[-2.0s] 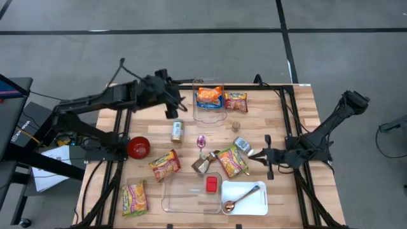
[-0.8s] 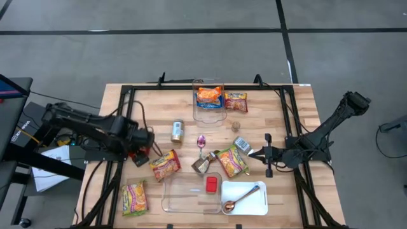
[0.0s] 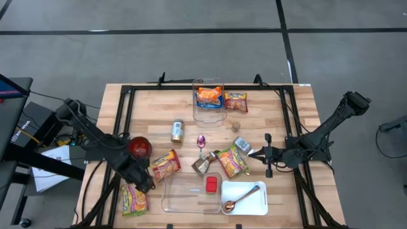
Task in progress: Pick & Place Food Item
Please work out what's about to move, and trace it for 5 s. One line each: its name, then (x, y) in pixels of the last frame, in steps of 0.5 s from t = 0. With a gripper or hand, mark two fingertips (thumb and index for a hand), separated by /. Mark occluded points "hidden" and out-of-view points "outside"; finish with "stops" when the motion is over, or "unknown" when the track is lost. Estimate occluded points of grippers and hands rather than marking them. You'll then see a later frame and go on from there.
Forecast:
green and pink noodle packet: (134, 198) (134, 198) (134, 198) (134, 198) (134, 198) (135, 195) (145, 181) (165, 155) (184, 129) (198, 102) (205, 89)
robot's left gripper: (133, 181)/(141, 188) (135, 181)/(143, 188) (137, 181)/(145, 187) (138, 182)/(143, 186) (139, 185)/(140, 185) (140, 182)/(140, 182) (139, 180)/(139, 180) (153, 155)/(153, 155) (186, 119)/(186, 119) (202, 92)/(202, 92) (206, 80)/(206, 80)

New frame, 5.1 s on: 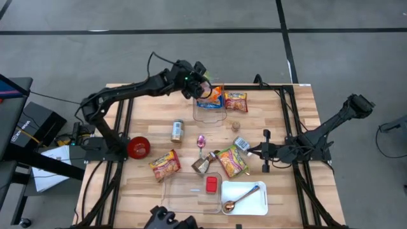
gloved hand: (153, 211)/(163, 208) (155, 202)/(166, 203) (158, 198)/(169, 201) (165, 202)/(175, 204) (167, 209)/(177, 208) (169, 217)/(178, 213) (170, 222)/(179, 216) outside outside outside outside
robot's left gripper: (206, 79)/(206, 79) (205, 77)/(205, 77) (204, 75)/(204, 75) (208, 82)/(207, 83) (210, 81)/(209, 84) (199, 69)/(199, 69) (206, 81)/(206, 81) (211, 91)/(211, 91) (212, 92)/(212, 92) (203, 97)/(203, 98) (185, 141)/(185, 145)
robot's right gripper: (247, 150)/(247, 150) (247, 150)/(247, 150) (247, 149)/(247, 149) (248, 149)/(248, 149) (248, 150)/(248, 150) (248, 150)/(248, 150) (247, 151)/(247, 151) (247, 151)/(247, 151) (248, 153)/(248, 153) (251, 144)/(251, 144) (252, 133)/(252, 132)

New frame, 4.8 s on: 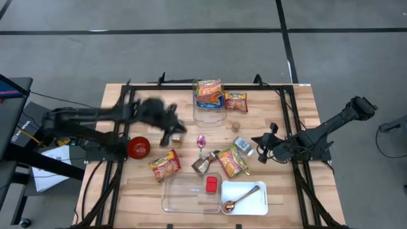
small brown spice jar: (236, 127) (236, 127) (236, 127) (236, 127) (236, 127) (236, 127) (234, 130) (229, 139) (223, 148) hidden hidden
robot's left gripper: (188, 130)/(187, 132) (176, 125)/(178, 131) (174, 128)/(176, 134) (173, 129)/(175, 135) (174, 131)/(176, 137) (175, 132)/(176, 138) (175, 132)/(176, 138) (174, 129)/(176, 135) (171, 118)/(174, 123) (165, 111)/(169, 116) (163, 110)/(167, 115)
robot's right gripper: (252, 138)/(252, 138) (249, 125)/(251, 122) (236, 131)/(238, 124) (230, 133)/(233, 125) (234, 129)/(237, 121) (233, 130)/(236, 123) (233, 129)/(235, 123) (233, 128)/(234, 122) (221, 153)/(219, 145) (200, 174)/(196, 167) (191, 194)/(188, 186)

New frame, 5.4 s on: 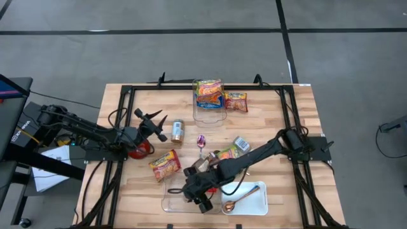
robot's left gripper: (163, 110)/(167, 115) (163, 111)/(167, 115) (163, 111)/(168, 115) (163, 111)/(167, 115) (164, 111)/(168, 115) (164, 111)/(168, 116) (164, 111)/(168, 116) (165, 112)/(169, 117) (170, 132)/(171, 136) (170, 142)/(170, 142) (186, 155)/(186, 155)
robot's right gripper: (188, 200)/(185, 192) (185, 203)/(183, 195) (186, 201)/(183, 193) (186, 199)/(183, 191) (189, 197)/(187, 189) (192, 194)/(189, 186) (189, 192)/(186, 182) (191, 194)/(188, 184) (214, 163)/(215, 152) (232, 144)/(234, 136) (238, 143)/(240, 137)

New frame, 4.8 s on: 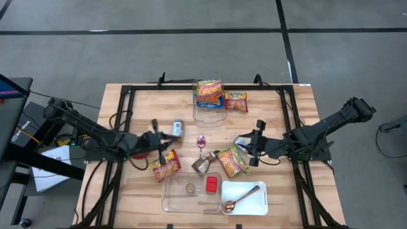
small brown spice jar: (190, 188) (190, 188) (190, 188) (190, 188) hidden hidden (195, 181) stops
robot's left gripper: (180, 137)/(180, 137) (183, 179)/(183, 179) (183, 196)/(183, 196) (186, 194)/(186, 194) (187, 194)/(187, 194) (193, 184)/(193, 184) (182, 148)/(182, 148) (163, 139)/(163, 146) (165, 155)/(164, 160) (163, 162)/(163, 166) (164, 168)/(164, 172)
robot's right gripper: (237, 143)/(239, 136) (238, 143)/(240, 137) (238, 148)/(239, 141) (238, 149)/(239, 143) stops

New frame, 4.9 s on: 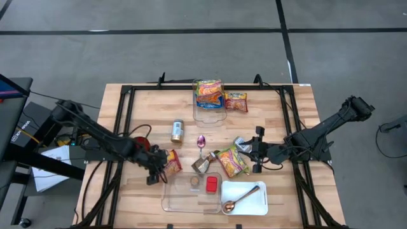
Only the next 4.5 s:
red noodle packet: (168, 165) (168, 164) (170, 162) (174, 159) (185, 149) (197, 128) (209, 114) stops
robot's left gripper: (164, 168)/(164, 172) (164, 167)/(164, 169) (166, 166)/(166, 166) (169, 159)/(169, 159) (180, 147)/(180, 147) (194, 123)/(194, 123) (206, 108)/(206, 108) (210, 108)/(210, 108) (208, 108)/(208, 108) (196, 116)/(196, 116)
robot's right gripper: (239, 151)/(240, 145) (239, 151)/(240, 145) (239, 151)/(240, 145) (239, 151)/(240, 145) (239, 151)/(240, 145) (239, 151)/(240, 145) (239, 151)/(240, 145) (240, 151)/(241, 144) (240, 151)/(241, 144) (244, 142)/(246, 137)

